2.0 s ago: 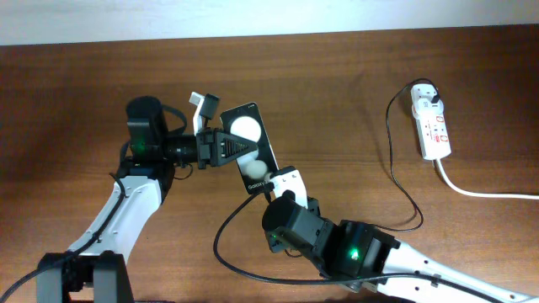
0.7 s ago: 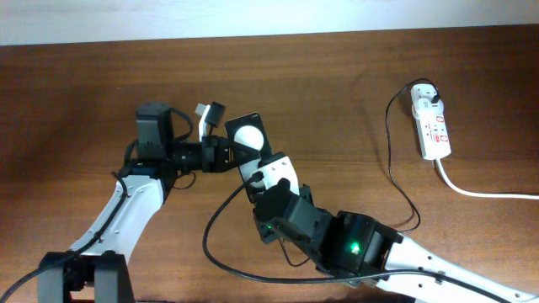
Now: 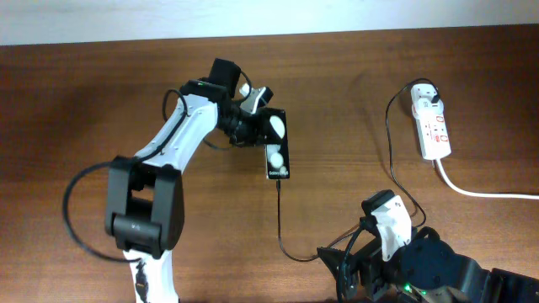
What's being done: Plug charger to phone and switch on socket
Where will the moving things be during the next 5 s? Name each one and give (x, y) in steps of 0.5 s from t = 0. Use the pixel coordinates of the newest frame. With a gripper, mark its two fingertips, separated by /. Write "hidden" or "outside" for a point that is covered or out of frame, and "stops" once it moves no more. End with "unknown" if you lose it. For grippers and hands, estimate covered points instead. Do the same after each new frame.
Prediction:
black Galaxy phone: (275, 144) (282, 155) (288, 164) stops
black charger cable plug: (278, 184) (284, 194) (289, 202) stops
robot's left gripper: (281, 140)/(281, 140) (286, 154)/(286, 154) (291, 160)/(292, 160) (285, 160)/(291, 159) (280, 155)/(307, 152) (266, 150)/(297, 148) (245, 148)/(279, 143) (199, 113)/(244, 107) (155, 147)/(207, 144) (154, 147)/(206, 144) (120, 164)/(180, 155)
robot's right gripper: (320, 250)/(360, 221) (320, 250)/(360, 221) (320, 250)/(360, 221) (320, 250)/(360, 221) (320, 250)/(360, 221) (320, 250)/(359, 221) (320, 250)/(360, 221) (320, 250)/(359, 221) (320, 250)/(359, 221) (316, 240)/(356, 215) (282, 228)/(300, 220)

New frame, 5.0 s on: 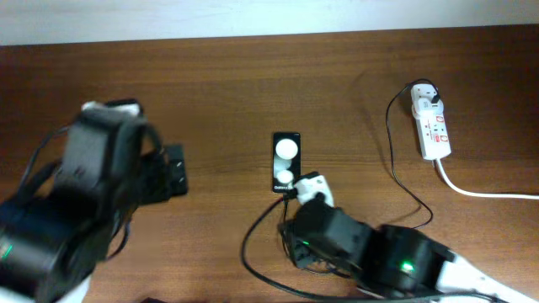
robot's left gripper: (115, 167)/(176, 158) (19, 301)/(87, 294) outside outside outside outside outside outside outside outside outside
robot's right gripper: (280, 227)/(296, 221) (300, 215)/(301, 215) (384, 191)/(384, 191) (439, 188)/(439, 188) (461, 157)/(461, 157) (451, 113)/(451, 113) (444, 112)/(444, 113) (435, 121)/(436, 121) (451, 148)/(451, 148) (460, 171)/(461, 171) (447, 203)/(447, 203)

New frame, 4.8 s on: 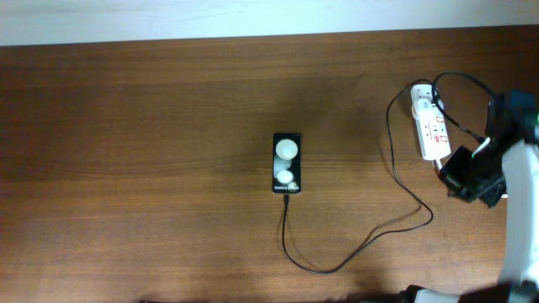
robot's left gripper: outside outside (40, 295)/(79, 270) (71, 263)/(108, 235) (66, 267)/(102, 237) (92, 221)/(124, 194) (111, 216)/(145, 192) (114, 222)/(151, 199) stops
robot's right gripper: (450, 195)/(450, 195) (446, 206)/(446, 206) (444, 222)/(444, 222) (444, 224)/(444, 224) (434, 221)/(434, 221) (432, 219)/(432, 219) (432, 218)/(432, 218) (434, 215)/(434, 216) (420, 199)/(452, 234) (429, 204)/(467, 241) (384, 177)/(424, 200)

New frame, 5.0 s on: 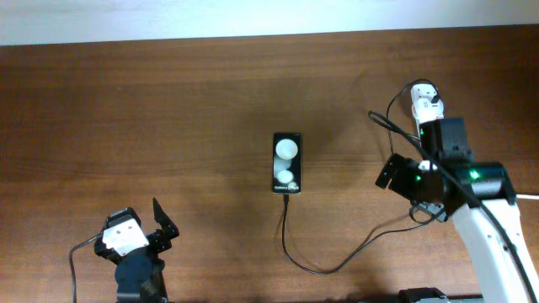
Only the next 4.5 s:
robot's left gripper: (111, 220)/(154, 201) (111, 220)/(154, 201) (111, 220)/(154, 201) (111, 220)/(154, 201) (111, 220)/(154, 201) (111, 220)/(154, 201) (109, 216)/(152, 197) (139, 192)/(186, 193) stops
robot's right gripper: (384, 177)/(424, 200) (390, 193)/(427, 214) (399, 193)/(433, 211) (394, 178)/(425, 187) stops

